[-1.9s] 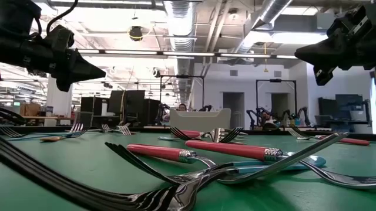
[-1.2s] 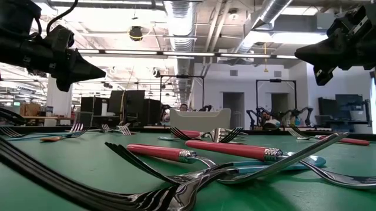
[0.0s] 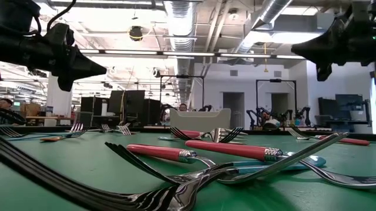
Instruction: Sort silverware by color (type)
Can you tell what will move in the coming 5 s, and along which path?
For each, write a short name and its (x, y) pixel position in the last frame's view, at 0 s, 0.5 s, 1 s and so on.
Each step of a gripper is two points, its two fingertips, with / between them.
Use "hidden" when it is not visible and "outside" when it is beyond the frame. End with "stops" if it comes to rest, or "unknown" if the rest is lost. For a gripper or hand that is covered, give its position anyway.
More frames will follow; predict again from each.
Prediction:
blue-handled fork: (325, 137) (325, 137) (325, 137) (325, 137) (325, 137) (325, 134) (325, 120) (324, 105) (333, 60) hidden hidden
red-handled fork: (335, 139) (335, 139) (335, 139) (335, 139) (335, 139) (333, 139) (326, 138) (318, 138) (315, 138) stops
robot's left gripper: (106, 73)/(106, 73) (114, 62)/(115, 61) (138, 69)/(140, 65) (151, 59)/(152, 57) (151, 80)/(153, 79) (149, 83)/(152, 84) (150, 85)/(152, 85) (151, 86)/(153, 84) (152, 78)/(154, 77) (153, 73)/(156, 72) (153, 71)/(156, 70)
robot's right gripper: (292, 45)/(291, 48) (289, 57)/(288, 62) (296, 89)/(297, 94) (321, 101)/(323, 102) (361, 127)/(356, 124) (348, 140)/(344, 136) (349, 144)/(348, 143) (319, 116)/(319, 116) (356, 62)/(356, 62) outside outside

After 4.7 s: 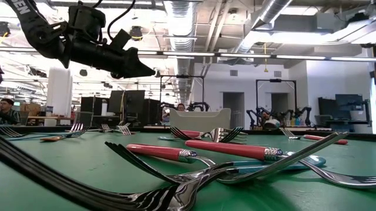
red-handled fork: (315, 138) (315, 138) (315, 138) (315, 138) (315, 138) (284, 129) (266, 113) (252, 97) (239, 81) (220, 85) (203, 95)
robot's left gripper: (152, 74)/(155, 73) (154, 70)/(157, 69) (154, 75)/(157, 73) (154, 84)/(155, 81) (152, 88)/(153, 87) (156, 79)/(157, 76) (167, 59)/(168, 53) (207, 57)/(212, 48) (213, 64)/(220, 59) (210, 66)/(210, 66) (192, 74)/(192, 74)
robot's right gripper: outside outside (347, 68)/(361, 68) (300, 118)/(311, 116) (303, 140)/(313, 140) (279, 132)/(281, 133) (232, 80)/(234, 81) (229, 73)/(231, 74) (229, 73)/(231, 74) (228, 73)/(233, 75) (226, 74)/(236, 79)

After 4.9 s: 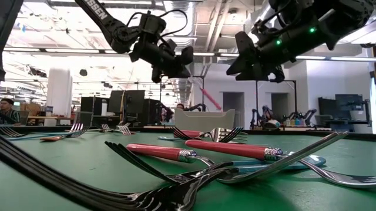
red-handled fork: (204, 92) (198, 105) hidden hidden hidden hidden hidden hidden hidden hidden hidden
orange-handled fork: (62, 135) (62, 135) (62, 135) (62, 135) (62, 135) (62, 135) (62, 135) (62, 135) (62, 135) (69, 135) (78, 135)
robot's left gripper: (191, 75)/(191, 75) (191, 91)/(191, 91) (184, 95)/(190, 94) (177, 72)/(182, 70) (142, 71)/(147, 68) (119, 71)/(124, 68) (103, 93)/(106, 89) (75, 113)/(77, 108) (64, 119)/(74, 118) (61, 131)/(71, 132) (76, 132)/(79, 132)
robot's right gripper: (226, 73)/(236, 79) (226, 74)/(236, 79) (226, 77)/(236, 83) (222, 82)/(225, 89) (210, 58)/(213, 67) (171, 76)/(179, 82) (147, 95)/(153, 100) (150, 96)/(157, 101) (155, 100)/(159, 103) (159, 104)/(163, 106) (159, 104)/(163, 106)

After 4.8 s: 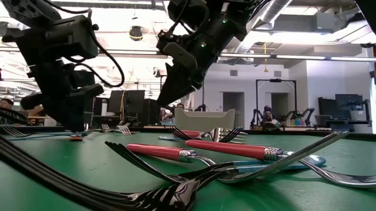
orange-handled fork: (78, 135) (78, 135) (78, 135) (79, 135) (85, 135) (89, 135) (94, 135) (94, 135) (105, 136) (116, 123) (127, 110)
blue-handled fork: (40, 134) (40, 134) (40, 134) (40, 134) (43, 134) (44, 134) (45, 134) (45, 134) (49, 135) stops
blue-handled fork: (51, 136) (51, 136) (51, 136) (51, 136) (53, 136) (54, 136) (55, 137) (55, 137) (61, 137) stops
robot's left gripper: (74, 133)/(79, 133) (78, 127)/(85, 126) (77, 127)/(88, 126) (76, 131)/(88, 130) (75, 133)/(88, 131) (79, 110)/(89, 112) (77, 116)/(85, 118) (75, 130)/(82, 129) (79, 134)/(81, 134) (101, 109)/(101, 109) (113, 80)/(113, 80)
robot's right gripper: (159, 104)/(163, 106) (159, 104)/(163, 106) (160, 105)/(164, 106) (162, 106)/(166, 107) (167, 115)/(172, 116) (166, 114)/(171, 115) (166, 115)/(171, 115) (170, 118)/(174, 118) (170, 118)/(174, 118) (166, 115)/(171, 116) (138, 87)/(144, 96)

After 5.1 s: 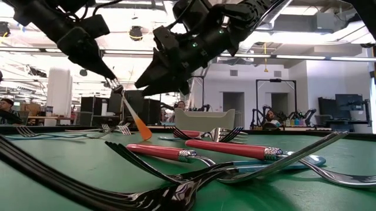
orange-handled fork: (129, 108) (143, 92) (144, 88) (141, 86) (141, 66) (142, 47) (142, 34) (125, 30) (107, 26) hidden hidden
robot's left gripper: (114, 78)/(114, 78) (128, 57)/(128, 57) (127, 58)/(127, 58) (131, 52)/(131, 52) (133, 49)/(133, 49) (126, 54)/(128, 49) (141, 37)/(142, 27) (143, 28)/(143, 26) (78, 42)/(78, 42) outside outside
robot's right gripper: (136, 86)/(143, 94) (134, 83)/(139, 91) (143, 90)/(148, 94) (141, 80)/(149, 85) (149, 86)/(150, 86) (150, 58)/(150, 58) (139, 45)/(140, 46) (136, 42)/(137, 43) (142, 58)/(148, 63) (147, 64)/(154, 68) (152, 74)/(158, 78)

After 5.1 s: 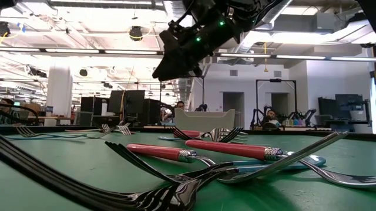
orange-handled fork: (98, 130) (98, 130) (98, 130) (98, 130) (98, 130) (98, 130) (99, 130) (103, 120) (93, 81) (41, 57) hidden
orange-handled fork: (116, 130) (116, 130) (116, 130) (116, 130) (116, 130) (116, 130) (116, 130) (121, 120) (124, 114) (112, 133) (112, 133)
robot's left gripper: outside (41, 56)/(44, 47) (98, 87)/(105, 83) (96, 120)/(103, 121) (95, 126)/(101, 127) (98, 124)/(102, 125) (94, 133)/(97, 135) (101, 127)/(101, 128) (98, 81)/(98, 81) (23, 57)/(23, 57) outside
robot's right gripper: (153, 76)/(160, 80) (167, 81)/(173, 84) (175, 86)/(181, 87) (179, 89)/(184, 91) (181, 91)/(186, 93) (181, 91)/(186, 92) (180, 91)/(185, 92) (185, 93)/(190, 93) (187, 93)/(193, 93) (181, 89)/(187, 89) (180, 89)/(185, 89)

